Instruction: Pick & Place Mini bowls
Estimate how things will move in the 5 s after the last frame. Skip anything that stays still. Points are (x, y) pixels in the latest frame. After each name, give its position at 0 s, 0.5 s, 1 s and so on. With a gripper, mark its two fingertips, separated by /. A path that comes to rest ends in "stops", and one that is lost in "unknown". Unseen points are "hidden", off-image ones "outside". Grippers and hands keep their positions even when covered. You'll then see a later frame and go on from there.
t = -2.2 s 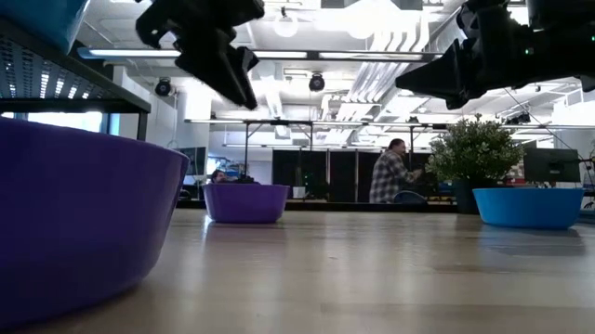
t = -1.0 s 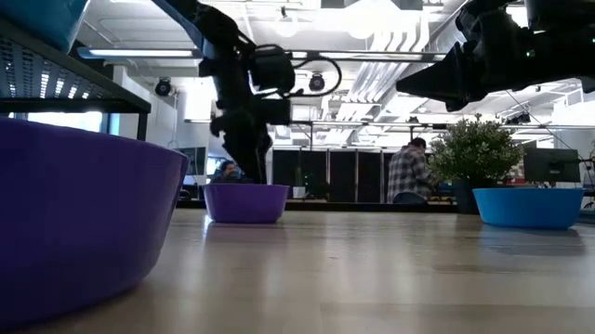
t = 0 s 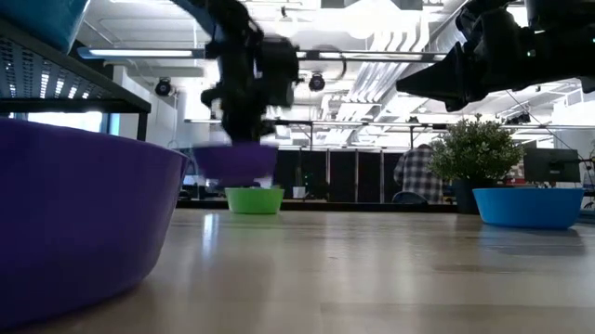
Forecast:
purple mini bowl: (235, 162) (188, 100) (142, 38) (113, 1) hidden hidden hidden hidden hidden hidden hidden
robot's left gripper: (251, 166)/(251, 166) (238, 82)/(238, 82) (169, 31)/(169, 31) (104, 3)/(104, 3) (29, 28)/(29, 28) outside outside outside (17, 47)/outside (181, 25)/(181, 25) (242, 54)/(242, 54)

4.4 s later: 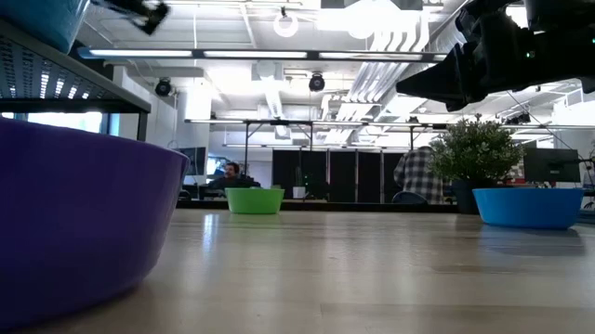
robot's left gripper: (143, 13)/(142, 12) (244, 49)/(244, 49) (241, 81)/(241, 81) (242, 85)/(242, 85) (241, 89)/(241, 89) (241, 90)/(241, 90) (251, 86)/(251, 86) (271, 160)/(271, 160) (271, 177)/(274, 179) (263, 197)/(265, 200) (261, 206)/(261, 206)
robot's right gripper: (396, 88)/(396, 88) (396, 89)/(396, 89) (395, 96)/(395, 96) (398, 126)/(398, 126) (485, 140)/(485, 140) (499, 166)/(500, 163) (443, 162)/(445, 160) (414, 148)/(416, 147) (412, 147)/(414, 146) (407, 143)/(408, 142) (400, 138)/(401, 137)

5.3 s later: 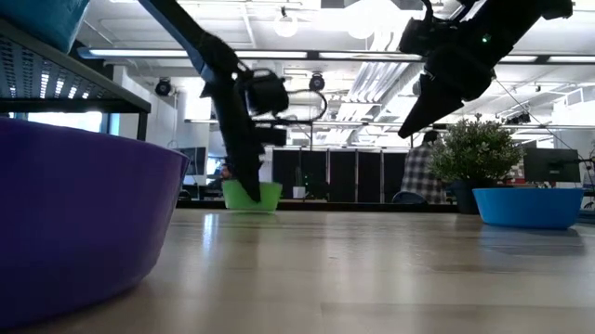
green mini bowl: (252, 196) (243, 128) (170, 12) hidden hidden hidden hidden hidden hidden hidden hidden
robot's left gripper: (257, 200)/(257, 200) (244, 130)/(244, 130) (156, 1)/(156, 1) outside outside outside outside outside outside outside outside

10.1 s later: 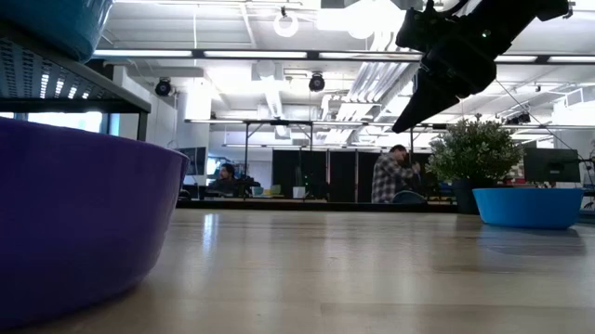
purple mini bowl: (61, 219) (61, 219) (61, 219) (61, 219) (61, 219) (61, 219) (61, 219) (61, 219) (61, 219) (70, 208) (118, 176)
robot's left gripper: outside (29, 11)/(29, 11) (38, 16)/(38, 16) outside outside outside outside outside outside outside outside
robot's right gripper: (394, 132)/(394, 132) (392, 131)/(392, 131) (391, 130)/(391, 130) (391, 130)/(391, 130) (386, 125)/(386, 125) (370, 111)/(370, 111) (330, 104)/(328, 105) (266, 61)/(228, 66) (193, 103)/(156, 98) (184, 171)/(154, 160) (221, 176)/(218, 175)

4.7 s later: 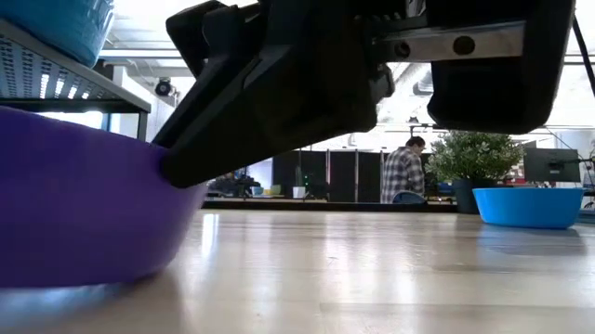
purple mini bowl: (76, 201) (146, 159) (216, 117) (286, 74) (268, 50) (252, 33) (242, 33) (204, 23) (134, 7) hidden hidden
robot's left gripper: outside outside outside outside outside (217, 25)/(196, 23) (198, 34)/(195, 34) (186, 14)/(186, 14) outside outside outside
robot's right gripper: (175, 168)/(163, 163) (276, 163)/(275, 163) (284, 105)/(284, 105) (312, 40)/(312, 40) (285, 2)/(285, 2) outside outside outside (367, 14)/(367, 14) (402, 11)/(402, 11) (407, 11)/(407, 11)

